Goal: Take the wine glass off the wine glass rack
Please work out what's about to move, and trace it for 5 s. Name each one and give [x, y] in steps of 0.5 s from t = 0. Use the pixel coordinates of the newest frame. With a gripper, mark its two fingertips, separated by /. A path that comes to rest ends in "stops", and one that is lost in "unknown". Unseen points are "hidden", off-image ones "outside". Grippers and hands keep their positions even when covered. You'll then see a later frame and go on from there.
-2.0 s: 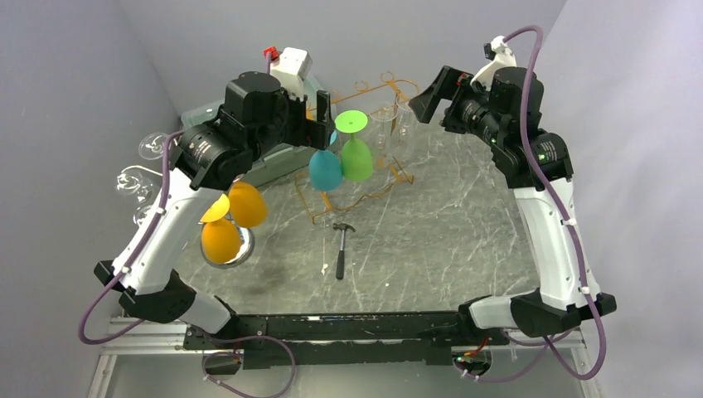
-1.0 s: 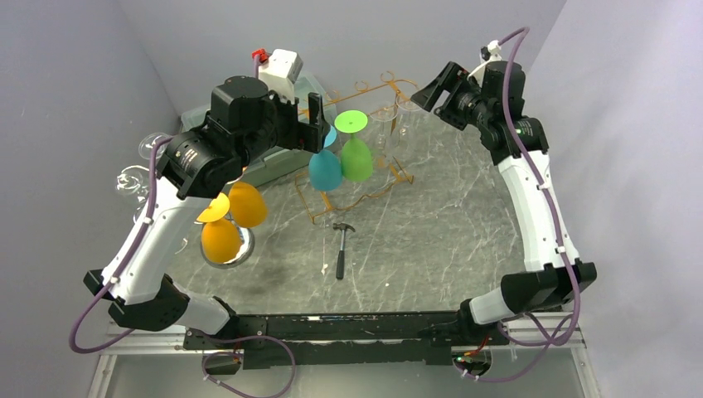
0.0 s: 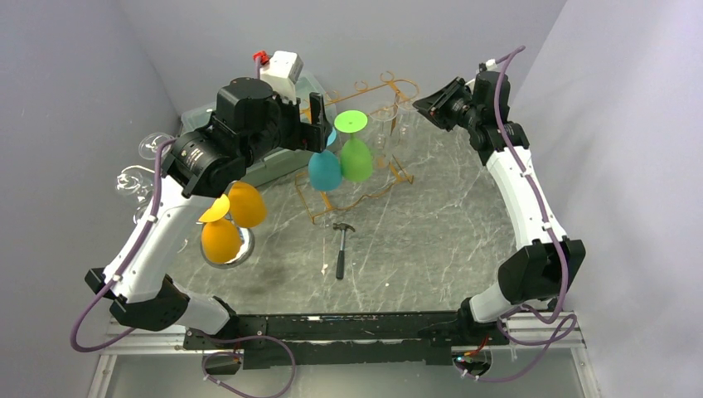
clear wine glass: [403, 122] [407, 121] [411, 120] [411, 122] [411, 125] [409, 127] [408, 129] [414, 134] [421, 144] [428, 153] [431, 156]
robot's left gripper: [292, 119]/[330, 127] [291, 119]/[330, 126] [298, 119]/[336, 127] [305, 120]/[342, 127] [312, 115]/[349, 123] [318, 114]/[353, 121] [320, 115]/[356, 122] [334, 116]/[366, 125] [360, 125]/[386, 143] [401, 136]/[418, 159] [432, 137]/[446, 157]
robot's right gripper: [415, 104]/[418, 107] [418, 106]/[419, 108] [418, 106]/[419, 108] [420, 108]/[421, 109] [422, 108]/[422, 109] [424, 104]/[424, 107] [424, 104]/[424, 104] [429, 110]/[429, 111] [439, 120]/[439, 120] [452, 121]/[452, 122] [456, 123]/[456, 124]

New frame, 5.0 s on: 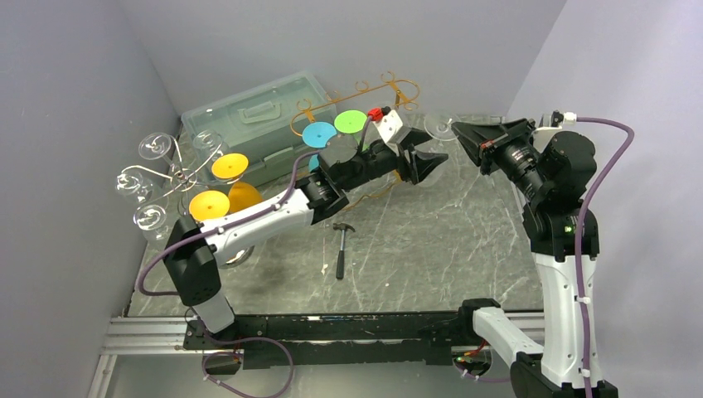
clear wine glass: [432, 156] [432, 157] [427, 153] [405, 132] [382, 106] [385, 106] [387, 107] [396, 102] [416, 89] [441, 89] [470, 128]
robot's left gripper: [434, 136]/[447, 156] [451, 133]/[452, 134] [439, 131]/[439, 131] [403, 91]/[403, 90] [370, 75]/[370, 75] [374, 80]/[375, 80] [373, 78]/[373, 78] [377, 90]/[381, 81] [374, 107]/[394, 88] [351, 111]/[380, 110] [342, 141]/[372, 157]
robot's right gripper: [455, 124]/[455, 124] [456, 120]/[456, 120] [459, 103]/[463, 125] [448, 132]/[463, 137] [431, 140]/[441, 133] [404, 134]/[413, 129] [407, 123]/[408, 123] [412, 125]/[413, 125] [432, 114]/[433, 114] [460, 102]/[461, 102] [497, 142]/[498, 143]

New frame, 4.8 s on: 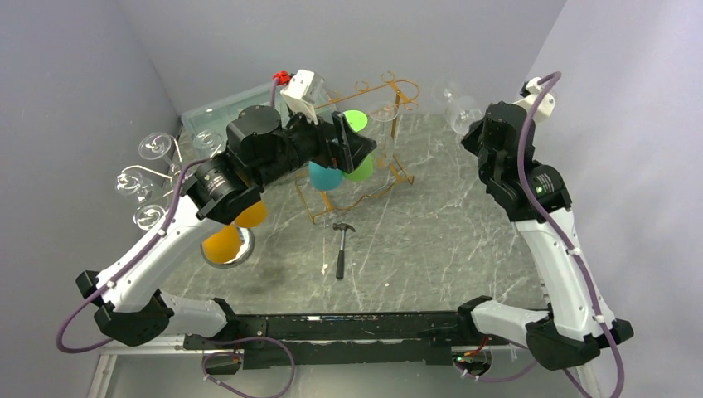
clear wine glass: [460, 110] [491, 169] [492, 190] [490, 196] [492, 197] [494, 197] [494, 197] hidden hidden hidden [494, 197]
robot's left gripper: [343, 131]/[374, 143] [342, 158]/[369, 177] [340, 171]/[366, 191] [339, 175]/[365, 195] [341, 175]/[367, 195] [343, 173]/[369, 192] [341, 168]/[369, 185] [319, 154]/[352, 166] [310, 149]/[345, 157] stops
robot's right gripper: [477, 125]/[478, 125] [509, 170]/[509, 171] [507, 191]/[508, 191] [501, 196]/[503, 197] [498, 186]/[511, 193] [504, 175]/[525, 186] [492, 145]/[512, 160] [410, 130]/[420, 143] [399, 119]/[403, 128] [391, 116]/[394, 124] [383, 116]/[384, 121]

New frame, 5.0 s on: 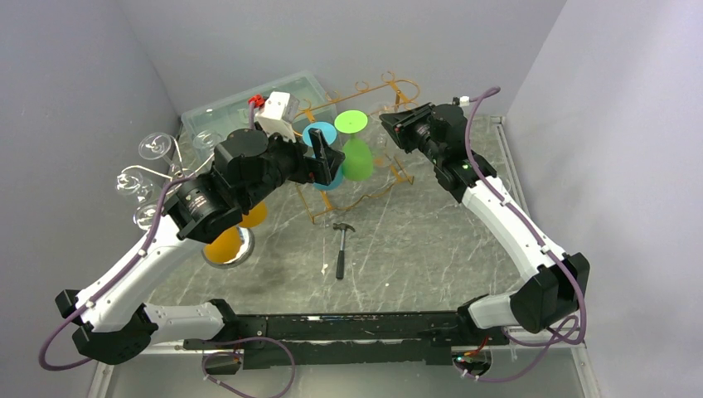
clear wine glass: [382, 134] [382, 133] [382, 133] [382, 132] [382, 132] [382, 132] [381, 131] [382, 131] [386, 135] [397, 147] [402, 152]
robot's left gripper: [307, 147]/[343, 154] [305, 146]/[341, 153] [305, 146]/[340, 152] [304, 146]/[340, 151] [304, 145]/[340, 151] [304, 145]/[340, 150] [304, 144]/[339, 148] [305, 144]/[340, 149] [320, 146]/[354, 154] [346, 131]/[373, 133] [377, 134]/[393, 128]
robot's right gripper: [383, 116]/[384, 121] [384, 117]/[384, 118] [384, 117]/[385, 118] [384, 116]/[385, 119] [388, 114]/[389, 118] [389, 116]/[390, 116] [390, 113]/[390, 114] [390, 113]/[390, 114] [395, 117]/[395, 117] [406, 132]/[406, 132] [420, 138]/[420, 139]

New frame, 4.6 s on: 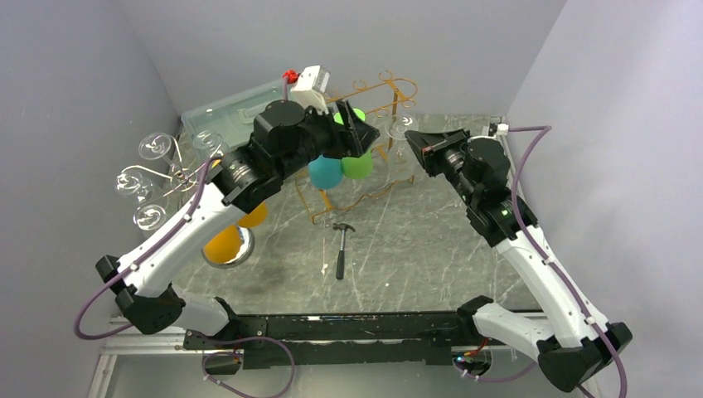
clear wine glass: [399, 148] [403, 153] [407, 157] stops
robot's left gripper: [352, 130]/[377, 131] [380, 135]/[394, 127] [390, 139]/[400, 129] [396, 141]/[403, 130] [400, 142]/[402, 138] [402, 137]/[402, 137] [406, 139]/[406, 139] [404, 140]/[404, 140] stops
robot's right gripper: [408, 133]/[408, 133] [420, 139]/[420, 140] [417, 142]/[417, 142] [417, 143]/[417, 144] [414, 142]/[415, 142] [414, 138]/[414, 138] [417, 139]/[417, 140] [414, 137]/[418, 145] [420, 141]/[429, 158] [421, 161]/[437, 177] [436, 150]/[448, 167]

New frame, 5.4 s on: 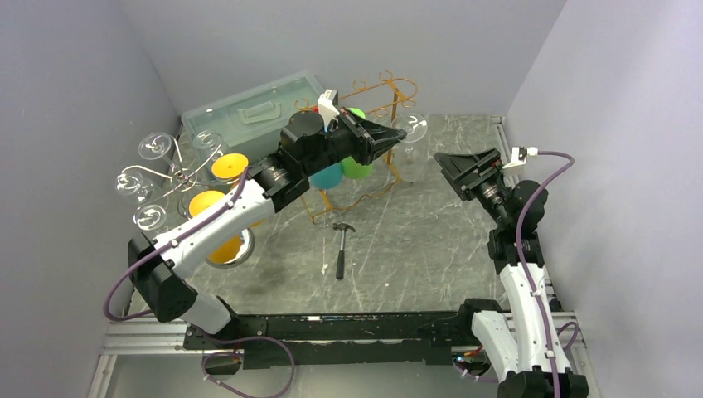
clear wine glass: [410, 153] [425, 139] [431, 129] [435, 122] [440, 117] [444, 120] [448, 124] [458, 132] [469, 140] [467, 157] [464, 172]
robot's left gripper: [404, 133]/[404, 133] [418, 121]/[418, 121] [418, 111]/[418, 111] [416, 101]/[416, 101] [413, 96]/[413, 96] [405, 85]/[404, 82] [403, 123]/[394, 91] [364, 132]/[372, 104] [337, 133]/[364, 129] [324, 154]/[355, 163] [315, 157]/[347, 168]
robot's right gripper: [437, 153]/[444, 168] [443, 149]/[443, 160] [450, 143]/[444, 149] [456, 143]/[446, 141] [458, 143]/[450, 137] [461, 143]/[460, 142] [462, 145]/[462, 145] [470, 137]/[471, 137] [478, 133]/[478, 134] [456, 138]/[457, 139] [453, 155]/[454, 155]

